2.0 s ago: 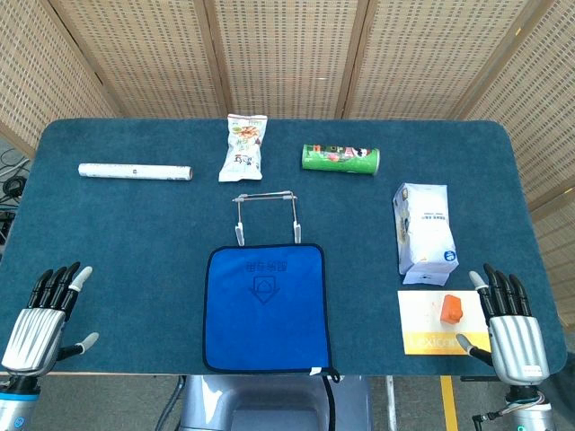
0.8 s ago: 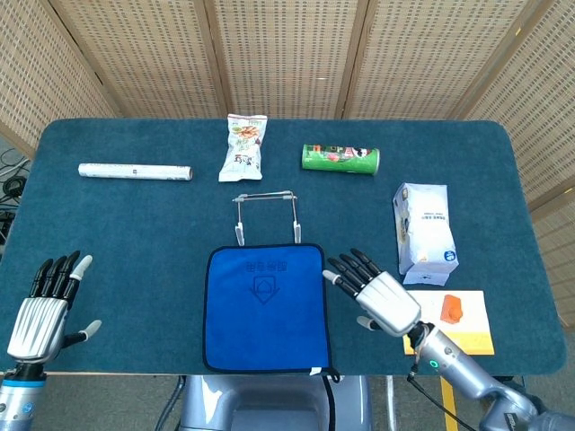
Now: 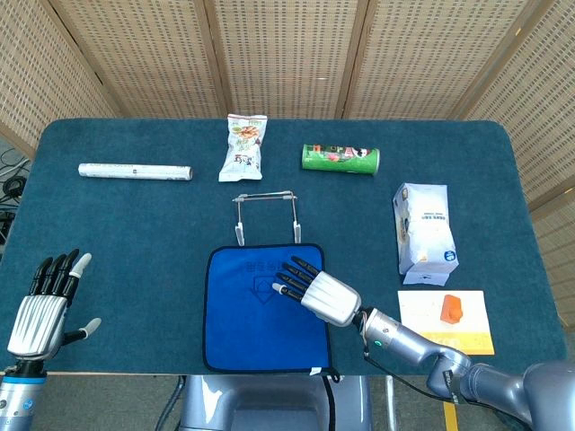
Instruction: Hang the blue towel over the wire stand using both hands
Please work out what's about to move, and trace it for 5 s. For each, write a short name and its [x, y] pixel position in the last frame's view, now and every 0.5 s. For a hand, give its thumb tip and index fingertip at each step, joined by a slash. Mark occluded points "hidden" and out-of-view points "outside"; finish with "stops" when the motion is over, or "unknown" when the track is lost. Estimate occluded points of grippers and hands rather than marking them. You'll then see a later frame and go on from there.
left robot hand: [99, 320]/[89, 255] [99, 320]/[89, 254] [99, 320]/[89, 254] [98, 320]/[88, 255] [97, 320]/[87, 254] [98, 319]/[89, 254] [105, 315]/[100, 251] [139, 299]/[156, 253] [187, 302]/[215, 279] [204, 308]/[229, 292] [209, 307]/[233, 292]
right robot hand: [314, 313]/[273, 286] [309, 312]/[269, 288] [313, 307]/[277, 284] [309, 307]/[276, 287] [299, 302]/[270, 283] [292, 297]/[277, 286] [286, 298]/[277, 292] [287, 296]/[279, 290] stops

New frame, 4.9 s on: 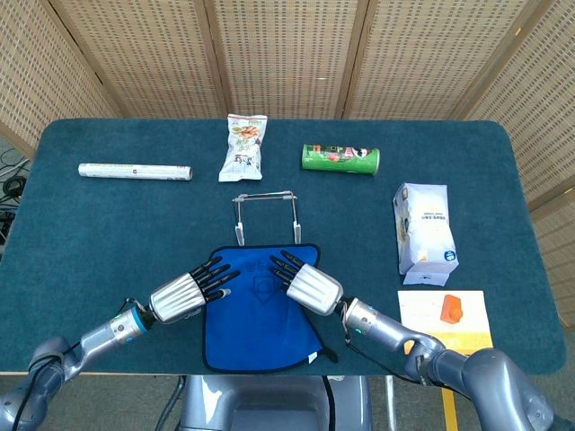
blue towel: [261, 308] [262, 308] [264, 308] [264, 307] [259, 297] [257, 275] [258, 244] [261, 220] [261, 216] stops
left robot hand: [207, 307]/[230, 291] [220, 308]/[243, 295] [225, 307]/[242, 299] [225, 304]/[234, 299] [218, 286]/[229, 281] [215, 261]/[227, 255] [221, 227]/[235, 219] [226, 198]/[241, 190] [223, 194]/[236, 185] [227, 197]/[239, 188] [222, 195]/[233, 186]
right robot hand: [289, 293]/[282, 287] [289, 293]/[283, 287] [289, 293]/[283, 287] [291, 292]/[285, 286] [294, 284]/[283, 276] [292, 257]/[282, 247] [289, 220]/[281, 210] [289, 188]/[283, 179] [301, 190]/[296, 181] [302, 193]/[298, 184] [307, 188]/[302, 180]

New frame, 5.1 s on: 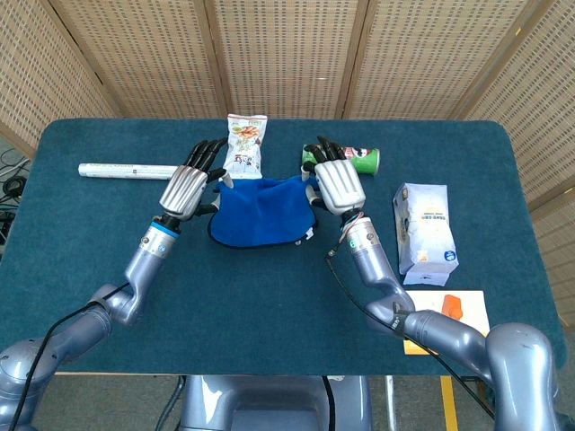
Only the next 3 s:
left robot hand: [220, 194]/[231, 186] [212, 198]/[222, 191] [206, 203]/[216, 187] [205, 208]/[217, 170] [203, 214]/[212, 162] [175, 224]/[181, 163] [135, 256]/[129, 191]
right robot hand: [308, 187]/[304, 179] [312, 188]/[309, 180] [312, 193]/[307, 176] [308, 203]/[300, 163] [309, 213]/[299, 154] [338, 224]/[329, 163] [411, 260]/[414, 198]

